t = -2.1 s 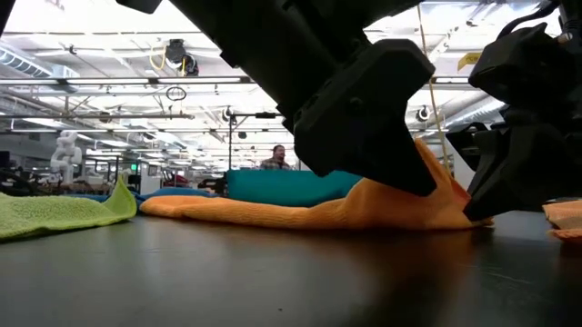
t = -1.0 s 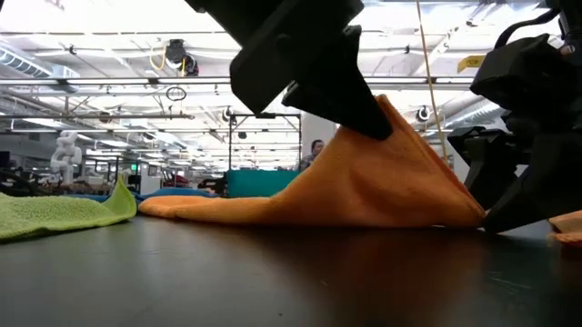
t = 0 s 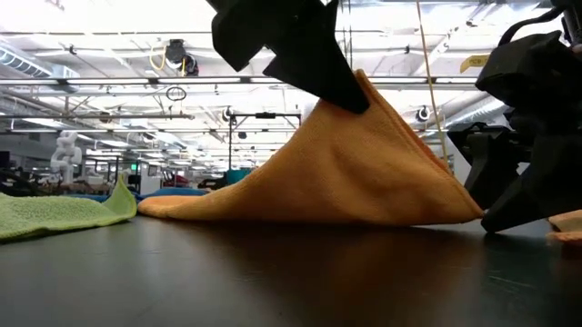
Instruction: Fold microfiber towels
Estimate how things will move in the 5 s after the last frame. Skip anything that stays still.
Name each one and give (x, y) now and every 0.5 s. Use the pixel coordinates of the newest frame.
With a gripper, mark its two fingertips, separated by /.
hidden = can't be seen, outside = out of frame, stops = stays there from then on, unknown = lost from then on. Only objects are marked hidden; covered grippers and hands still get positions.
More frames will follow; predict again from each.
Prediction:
orange microfiber towel: (338, 173) (335, 173) (324, 151) (314, 129) (304, 107) (289, 101) (275, 95) (322, 82) (296, 95) (259, 122) (233, 161)
left gripper: (364, 109)/(362, 103) (364, 110)/(362, 104) outside outside outside outside outside outside outside outside (215, 75)/(211, 71)
right gripper: (486, 227)/(465, 205) (469, 210)/(455, 189) outside outside outside outside outside outside outside outside (364, 82)/(366, 76)

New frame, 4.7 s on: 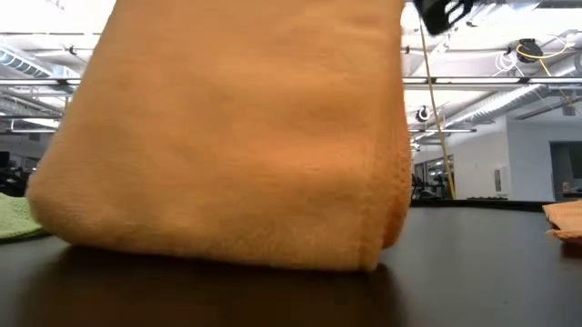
orange microfiber towel: (241, 136) (227, 177) (233, 195) (192, 188) (194, 173) (188, 201) (186, 207) (186, 207) (186, 207) (186, 207) (186, 215)
left gripper: outside (215, 75)/(211, 71) (226, 141)/(222, 136) (195, 109)/(193, 104) (168, 54)/(164, 49) (143, 154)/(140, 148) (156, 150)/(154, 146) (192, 127)/(193, 122) (219, 104)/(220, 99) (142, 141)/(145, 135) (98, 203)/(104, 198)
right gripper: outside (364, 82)/(366, 76) (357, 150)/(358, 145) (338, 149)/(339, 144) (332, 82)/(333, 76) (312, 160)/(315, 154) (315, 159)/(316, 152) (313, 138)/(315, 130) (312, 118)/(317, 106) (344, 72)/(346, 65) (361, 89)/(363, 84)

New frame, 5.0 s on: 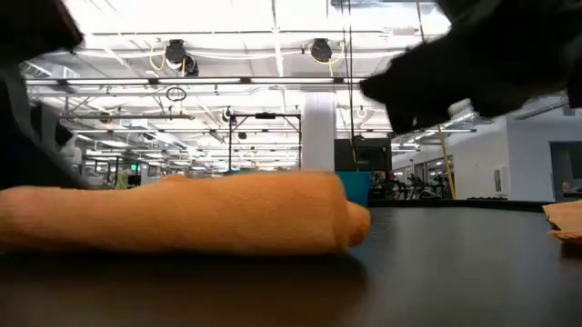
orange microfiber towel: (186, 215) (186, 215) (186, 215) (186, 215) (232, 211) (264, 208) (271, 208) (274, 208) (283, 209) stops
left gripper: (98, 203)/(104, 198) (87, 134)/(94, 124) (103, 78)/(111, 67) (136, 117)/(142, 107) (156, 153)/(163, 144) (172, 186)/(178, 177) (182, 207)/(187, 199) (188, 200)/(193, 191) (197, 179)/(203, 173) (186, 203)/(192, 196) (194, 211)/(200, 202)
right gripper: (361, 89)/(363, 84) (314, 157)/(313, 148) (286, 137)/(284, 124) (295, 135)/(293, 122) (327, 194)/(322, 178) (362, 169)/(354, 159) (340, 142)/(332, 135) (298, 175)/(292, 170) (302, 193)/(297, 190) (298, 194)/(294, 191) (297, 193)/(293, 190)

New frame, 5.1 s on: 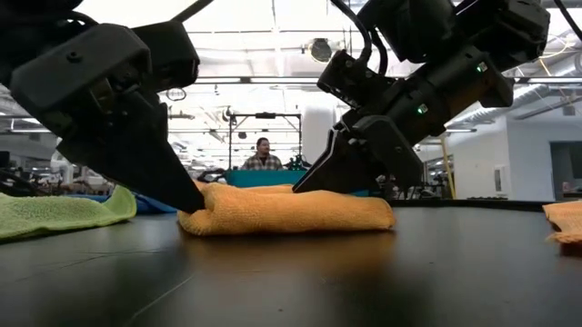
orange microfiber towel: (285, 210) (285, 209) (286, 203) (286, 198) (293, 203) (300, 207) (306, 212) (318, 216) (371, 213) (391, 211) (389, 211)
left gripper: (196, 211)/(203, 202) (201, 208)/(206, 199) (232, 179)/(236, 170) (244, 166)/(246, 157) (235, 174)/(238, 166) (226, 182)/(230, 174) (221, 189)/(225, 182) (222, 189)/(225, 184) (221, 168)/(227, 161) (237, 164)/(243, 157) (265, 172)/(269, 165)
right gripper: (297, 193)/(293, 190) (294, 194)/(289, 191) (295, 192)/(291, 188) (314, 192)/(309, 187) (307, 167)/(302, 161) (300, 142)/(295, 135) (296, 160)/(290, 152) (316, 219)/(305, 212) (417, 188)/(386, 190) (495, 195)/(456, 197) (557, 227)/(518, 222)

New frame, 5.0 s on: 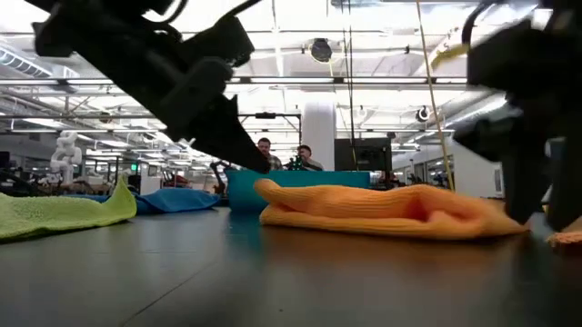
orange microfiber towel: (389, 211) (350, 208) (329, 205) (329, 205) (329, 205) (329, 207) (333, 200) (338, 192) (340, 184) (335, 173) (321, 157)
pale orange ribbed towel: (567, 225) (567, 224) (567, 223) (567, 223) (567, 223) (567, 226) (562, 226) (558, 225) stops
left gripper: (265, 172)/(269, 165) (265, 170)/(270, 164) (258, 163)/(264, 158) (268, 153)/(273, 147) (268, 153)/(274, 147) (269, 154)/(275, 148) (268, 175)/(273, 160) (266, 195)/(271, 173) (265, 214)/(269, 182) (266, 217)/(254, 178) (260, 168)/(241, 141)
right gripper: (557, 227)/(518, 222) (475, 226)/(457, 219) (449, 218)/(436, 210) (471, 151)/(440, 151) (446, 217)/(401, 186) (426, 227)/(393, 195) (413, 197)/(390, 174) (399, 167)/(388, 152) (385, 140)/(383, 131) (376, 118)/(375, 111) (368, 98)/(368, 93)

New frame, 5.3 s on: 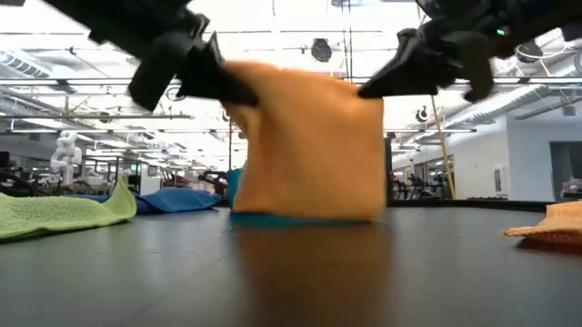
orange microfiber towel: (309, 145) (298, 105) (291, 133) (285, 145) (278, 152) (276, 155) (278, 154) (280, 154) (282, 154) (285, 155) (287, 156)
left gripper: (256, 103)/(246, 91) (256, 85)/(249, 81) (256, 110)/(250, 105) (255, 121)/(249, 116) (251, 129)/(246, 125) (251, 132)/(246, 128) (253, 132)/(248, 127) (255, 131)/(249, 126) (256, 132)/(251, 128) (257, 134)/(252, 130) (258, 136)/(253, 132)
right gripper: (359, 94)/(360, 90) (342, 65)/(343, 62) (333, 100)/(333, 98) (331, 116)/(331, 114) (343, 121)/(343, 119) (341, 130)/(342, 126) (331, 141)/(334, 135) (321, 153)/(326, 144) (318, 153)/(323, 144) (320, 145)/(324, 139) (323, 138)/(325, 134)

